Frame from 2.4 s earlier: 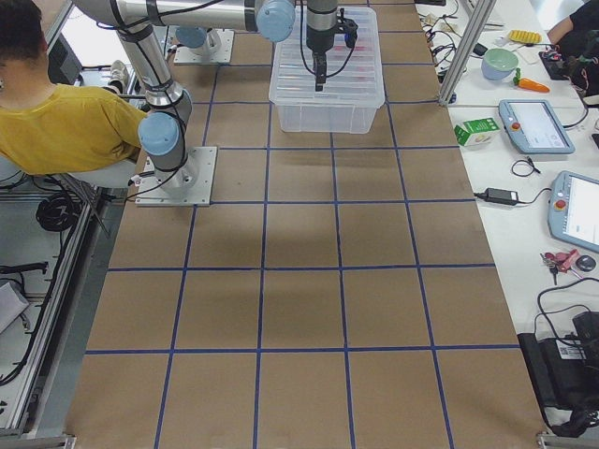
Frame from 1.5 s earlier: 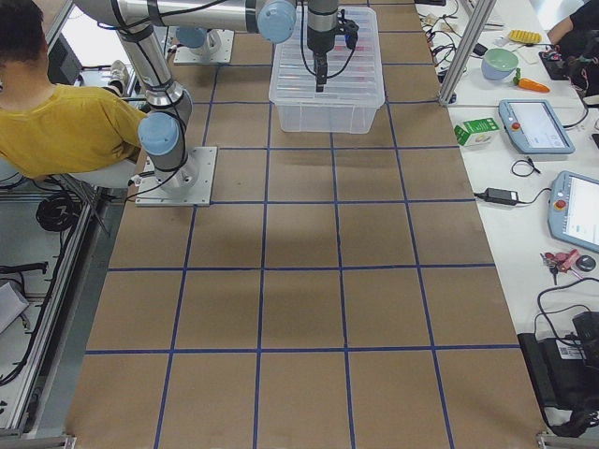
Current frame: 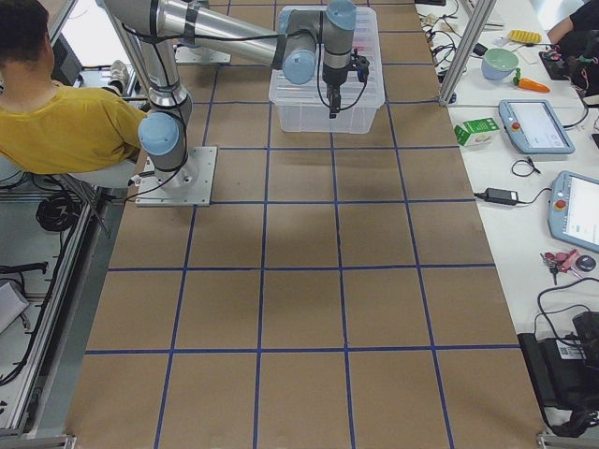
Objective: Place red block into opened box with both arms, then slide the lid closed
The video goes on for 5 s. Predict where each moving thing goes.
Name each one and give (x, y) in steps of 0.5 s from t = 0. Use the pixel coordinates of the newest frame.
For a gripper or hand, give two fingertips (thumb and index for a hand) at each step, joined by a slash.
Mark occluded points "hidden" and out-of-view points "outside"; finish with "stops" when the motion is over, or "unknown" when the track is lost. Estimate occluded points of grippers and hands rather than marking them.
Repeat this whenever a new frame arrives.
clear plastic box lid: (327, 53) (327, 54) (327, 54) (327, 55) (328, 57) (328, 61) (329, 66) (330, 71) (330, 76) (330, 80) (331, 83)
robot's right gripper: (330, 98)/(332, 117) (329, 101)/(332, 120) (329, 103)/(332, 122) (330, 105)/(333, 123) (330, 106)/(335, 125) (331, 110)/(338, 129) (333, 117)/(340, 136) (335, 122)/(343, 142) (336, 130)/(345, 149) (336, 135)/(345, 155) (338, 137)/(347, 156)

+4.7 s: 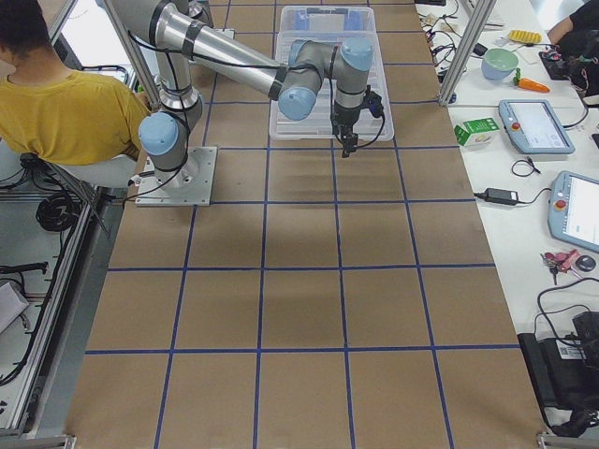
human hand on the right: outside outside outside outside (34, 41)/(28, 33) (43, 46)/(37, 37) (54, 52)/(48, 43) (58, 56)/(52, 47) (57, 54)/(51, 45) outside outside
robot's left gripper: outside outside outside outside outside outside (333, 2)/(325, 8) (331, 13)/(324, 18) (330, 19)/(324, 24) (328, 23)/(324, 27) (330, 18)/(328, 21)
robot's right gripper: (336, 136)/(346, 156) (338, 137)/(348, 157) (337, 131)/(347, 151) (336, 107)/(341, 127) (332, 82)/(333, 100) (327, 75)/(329, 93) (318, 73)/(320, 91) stops

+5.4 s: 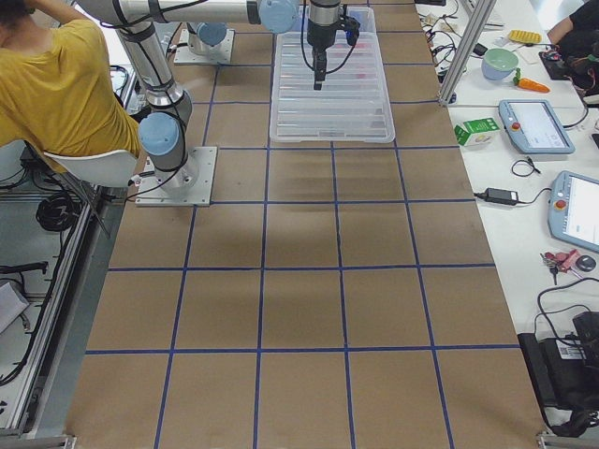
robot's left gripper: outside outside (322, 11)/(322, 14) (318, 29)/(318, 32) (316, 36)/(315, 40) (314, 40)/(314, 44) (313, 44)/(313, 48) (311, 46)/(311, 50) (314, 41)/(314, 48) (319, 19)/(319, 29) outside

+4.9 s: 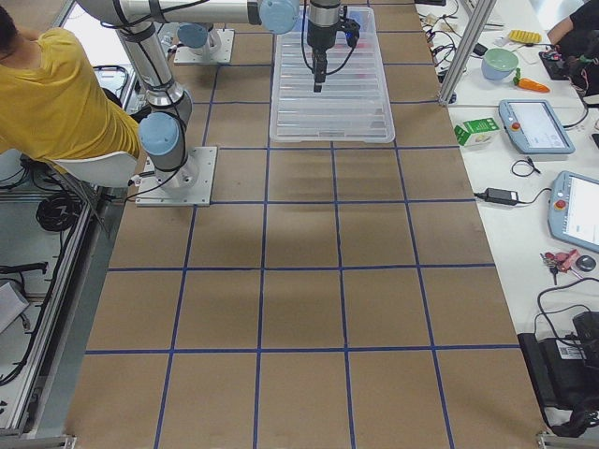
clear plastic box lid: (331, 85) (331, 85) (331, 85) (331, 85) (331, 85) (331, 85) (331, 81) (331, 75) (330, 68) (330, 60) (329, 57)
robot's left gripper: outside/(322, 5) outside outside outside outside stops
robot's right gripper: (316, 74)/(317, 91) (318, 83)/(320, 101) (328, 108)/(329, 128) (339, 132)/(343, 153) (334, 145)/(337, 167) (330, 147)/(332, 170) (328, 145)/(330, 167) (328, 136)/(331, 158) (327, 124)/(331, 145) (328, 114)/(332, 134) (326, 109)/(331, 128)

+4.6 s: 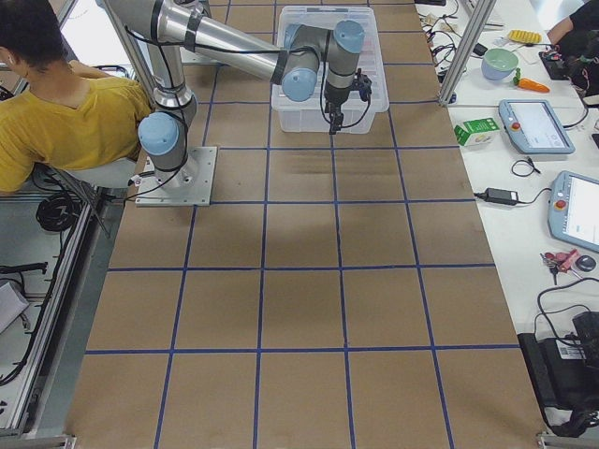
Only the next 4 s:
robot's right gripper: (328, 113)/(332, 133) (326, 108)/(331, 128) (326, 107)/(331, 127) (327, 105)/(331, 124) (336, 94)/(341, 113) (333, 73)/(334, 93) (325, 65)/(323, 84) stops

